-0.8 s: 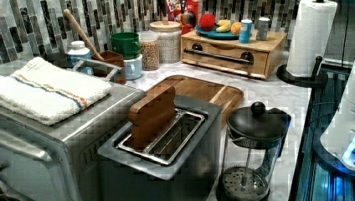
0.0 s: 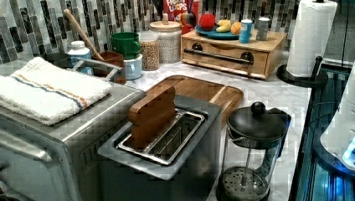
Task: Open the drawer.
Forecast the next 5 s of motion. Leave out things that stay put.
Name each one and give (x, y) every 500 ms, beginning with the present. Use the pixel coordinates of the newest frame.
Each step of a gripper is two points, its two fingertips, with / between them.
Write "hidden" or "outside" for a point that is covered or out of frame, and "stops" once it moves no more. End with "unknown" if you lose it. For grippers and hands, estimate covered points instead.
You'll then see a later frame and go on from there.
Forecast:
wooden drawer with black handle: (230, 53) (230, 53) (230, 53) (230, 53) (230, 53) (230, 53) (230, 53) (230, 53) (230, 53) (228, 55) (224, 58)
black robot gripper: outside outside (194, 27)/(209, 20) (198, 30)/(213, 21) (194, 38)/(208, 27) (193, 47)/(205, 36) (202, 56)/(214, 45) (205, 66)/(216, 54) (207, 73)/(218, 62) (202, 74)/(215, 63) (196, 78)/(210, 66)

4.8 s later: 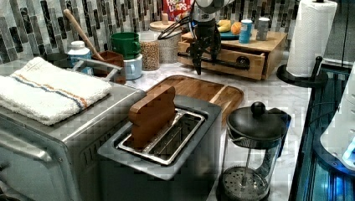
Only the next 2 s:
wooden drawer with black handle: (226, 56) (219, 61) (212, 66) (210, 68) (210, 68)
black robot gripper: (199, 75)/(214, 63) (190, 82)/(205, 70) (181, 89)/(196, 76) (177, 92)/(193, 79) (176, 91)/(193, 78)

